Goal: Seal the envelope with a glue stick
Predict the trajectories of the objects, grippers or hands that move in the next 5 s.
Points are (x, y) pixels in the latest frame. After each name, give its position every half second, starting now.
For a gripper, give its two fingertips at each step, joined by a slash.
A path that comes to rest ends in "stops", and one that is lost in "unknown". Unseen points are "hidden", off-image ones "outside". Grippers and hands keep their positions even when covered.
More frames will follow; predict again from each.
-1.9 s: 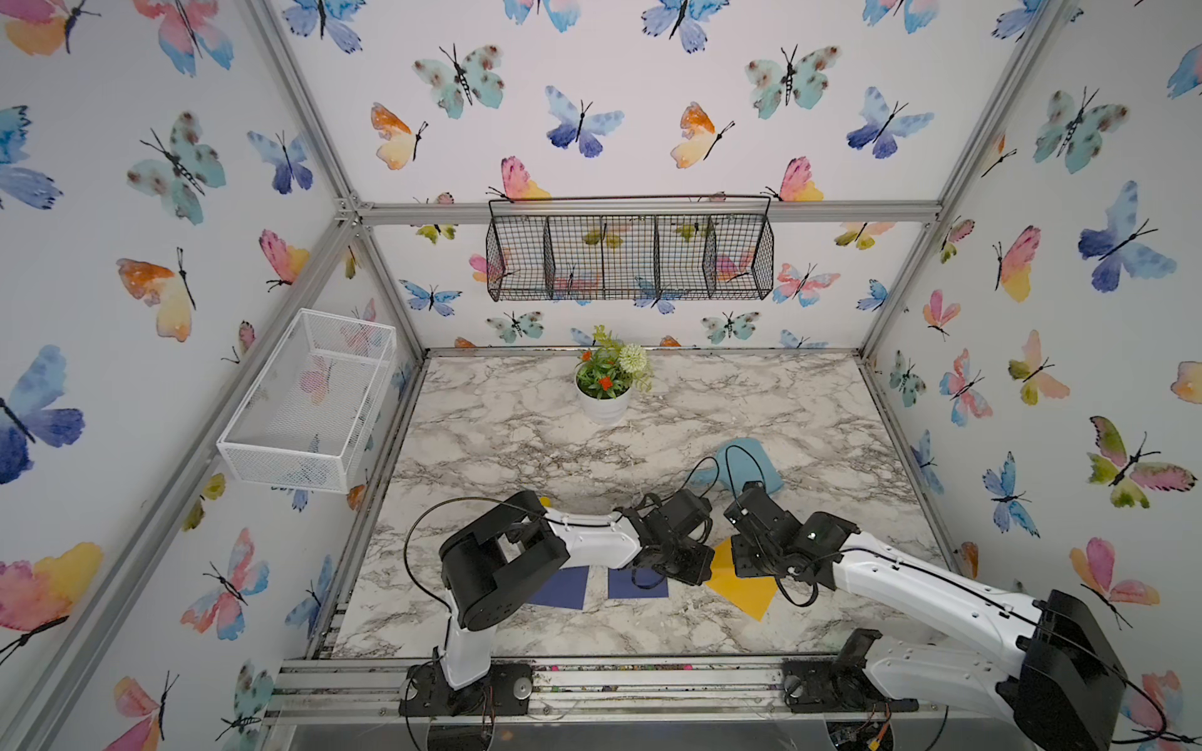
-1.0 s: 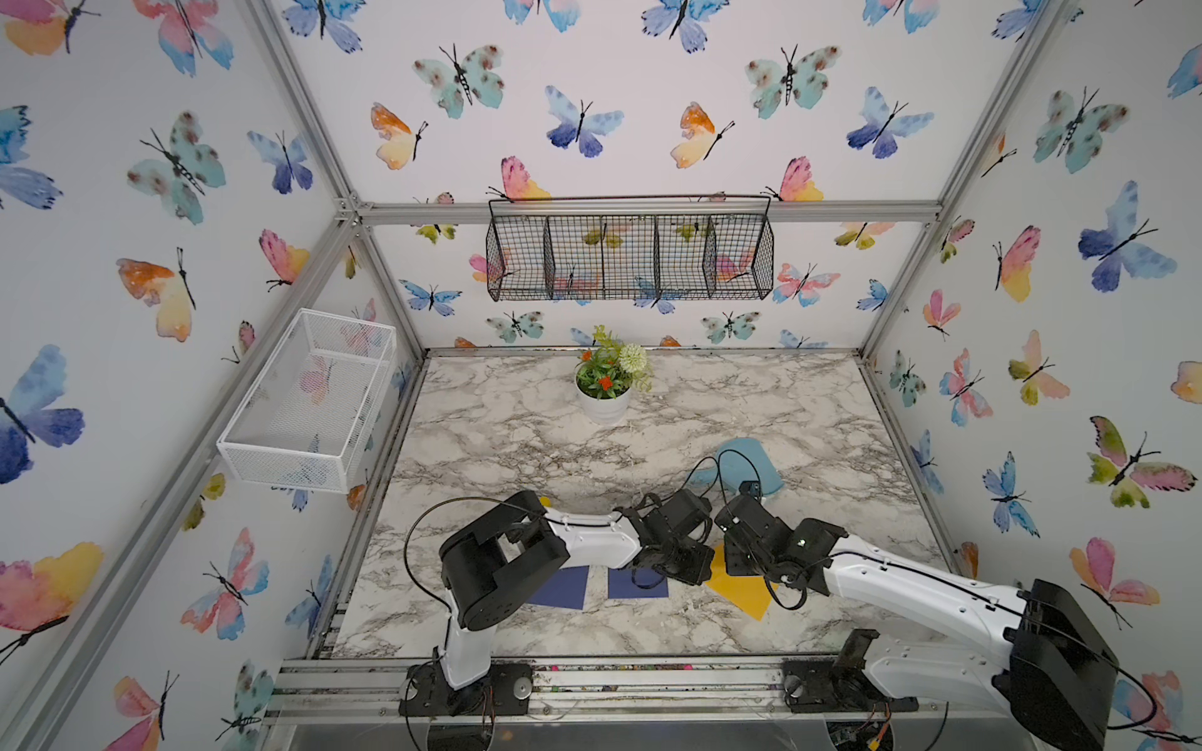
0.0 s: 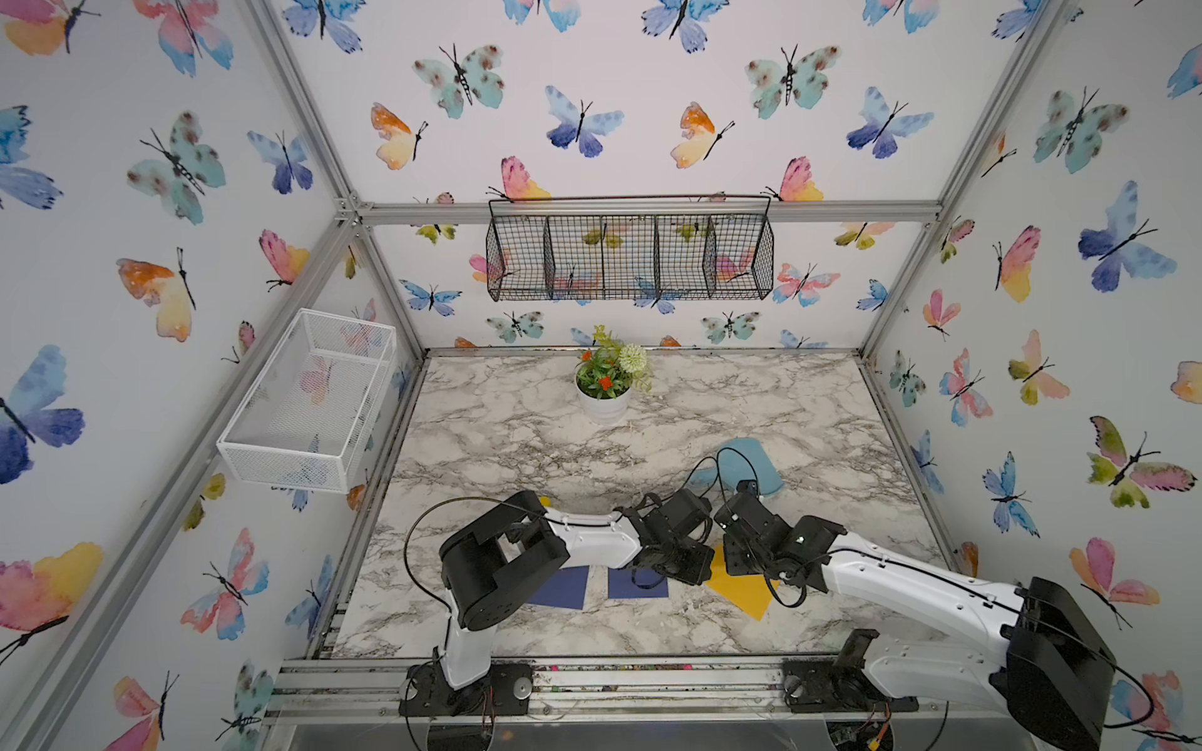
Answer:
robot's left gripper: (708, 573)/(708, 573) (707, 573)/(708, 573) (707, 573)/(708, 573) (707, 573)/(708, 573) (707, 573)/(708, 573) (707, 573)/(708, 573) (707, 573)/(708, 573) (707, 573)/(708, 573) (707, 573)/(708, 573) (695, 567)/(696, 567) (692, 551)/(709, 558)
robot's right gripper: (732, 551)/(745, 550) (737, 552)/(750, 552) (733, 554)/(746, 553) (734, 555)/(747, 555) (738, 555)/(751, 554) (730, 557)/(743, 556) (735, 558)/(748, 557) (735, 563)/(748, 563) (731, 557)/(744, 557) (767, 492)/(781, 495) (786, 483)/(800, 485)

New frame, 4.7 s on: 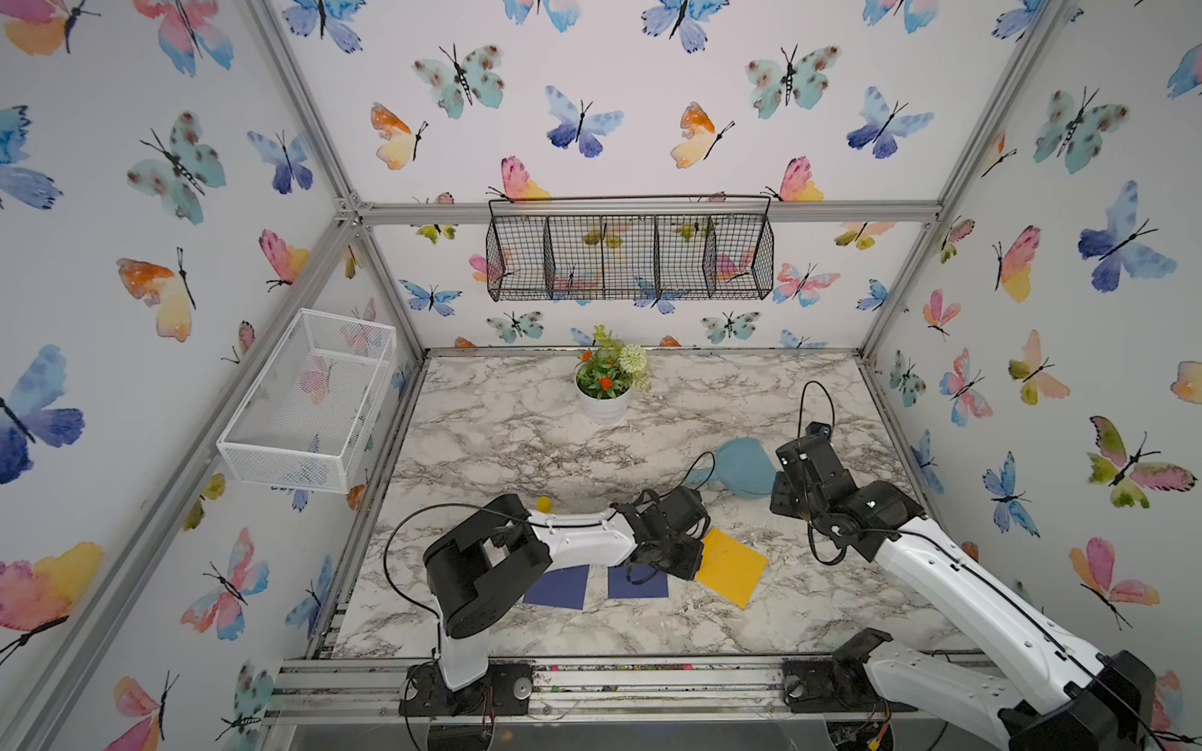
robot's left gripper: (689, 562)/(701, 567) (700, 538)/(708, 541) (697, 537)/(697, 537) (700, 545)/(700, 545) (711, 550)/(711, 550) (712, 558)/(715, 559) (710, 560)/(715, 561) (717, 559)/(718, 560) (714, 559)/(714, 560) (711, 556)/(714, 558) (708, 541)/(711, 543)
robot's right gripper: (784, 486)/(798, 489) (787, 482)/(801, 484) (786, 482)/(799, 484) (785, 482)/(799, 483) (783, 483)/(797, 484) (784, 482)/(798, 484) (784, 482)/(798, 484) (785, 483)/(799, 485) (792, 481)/(806, 482) (801, 475)/(816, 477) (809, 471)/(822, 474)

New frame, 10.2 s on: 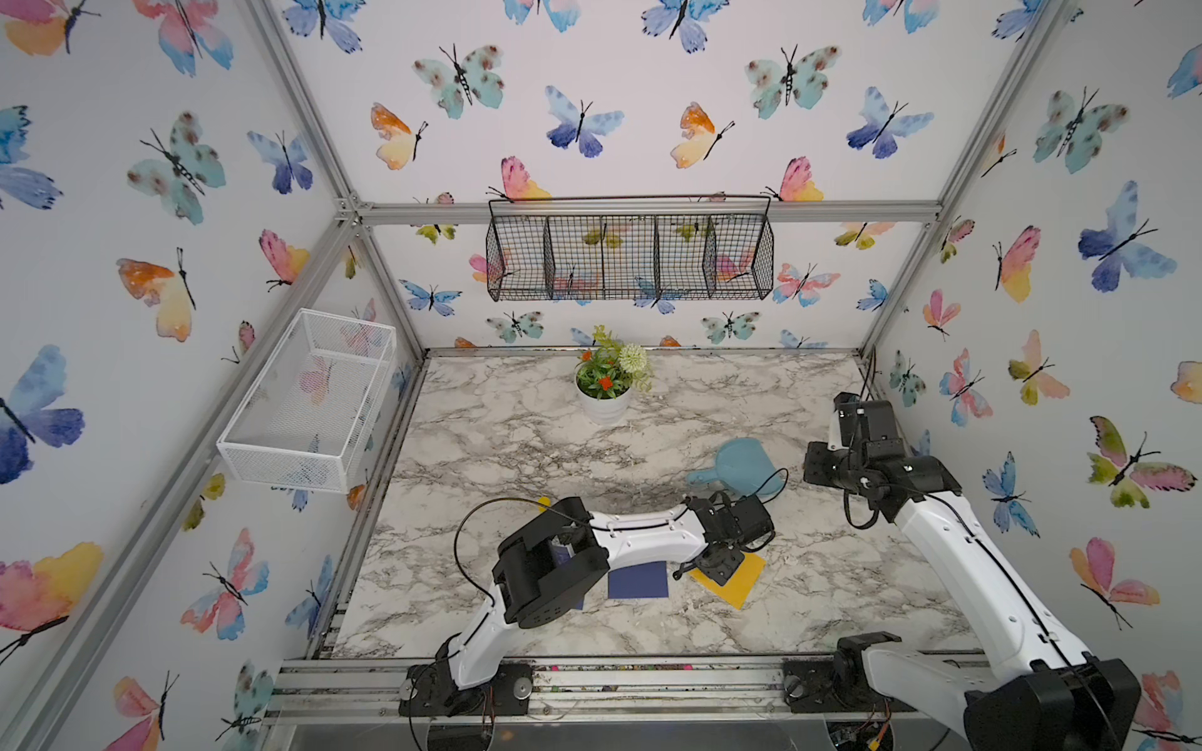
yellow envelope: (727, 569) (727, 569) (727, 569) (727, 569) (727, 569) (727, 569) (727, 569) (727, 569) (729, 569) (742, 562) (756, 555)
robot's left gripper: (709, 555)/(715, 560) (713, 548)/(718, 553) (711, 553)/(716, 557) (711, 553)/(717, 558) (712, 554)/(718, 559) (711, 556)/(717, 561) (710, 552)/(719, 560) (710, 541)/(722, 550) (690, 587)/(702, 595) (710, 572)/(724, 581) (723, 555)/(735, 563)

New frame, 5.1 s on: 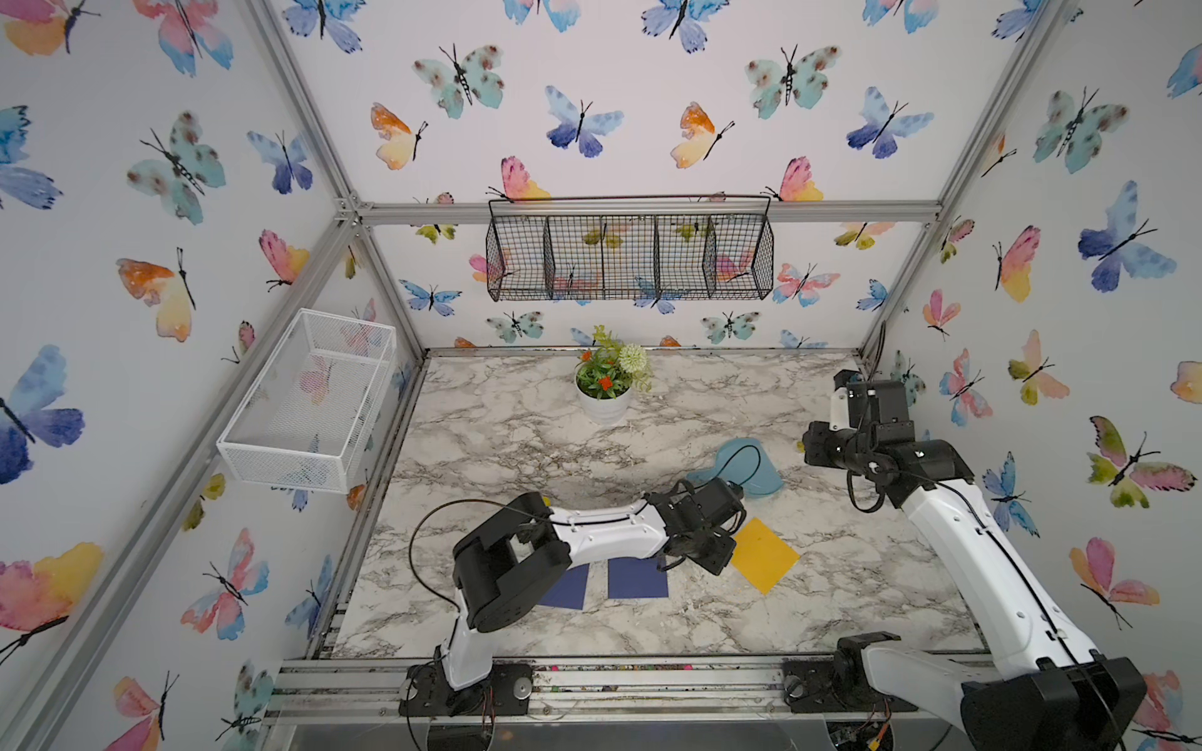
dark blue envelope: (637, 567) (637, 567) (637, 567) (637, 567) (637, 566) (644, 560) (660, 559) (671, 573) stops
yellow and white glue stick: (802, 447) (790, 448) (788, 452) (787, 452) (787, 452) (786, 453) (776, 458) (742, 478) (713, 511) (687, 552) (678, 571)
robot's left gripper: (715, 547)/(728, 556) (658, 520)/(668, 532) (594, 543)/(599, 555) (608, 528)/(613, 543) (615, 533)/(619, 545) (620, 538)/(621, 540) (625, 551)/(626, 552) (644, 580)/(645, 581) stops
robot's right gripper: (806, 438)/(820, 440) (794, 442)/(807, 443) (792, 443)/(805, 444) (792, 443)/(804, 444) (792, 443)/(804, 444) (792, 443)/(804, 444) (786, 445)/(798, 446) (752, 465)/(763, 466) (719, 494)/(730, 494) (688, 539)/(700, 538) (675, 559)/(687, 558)

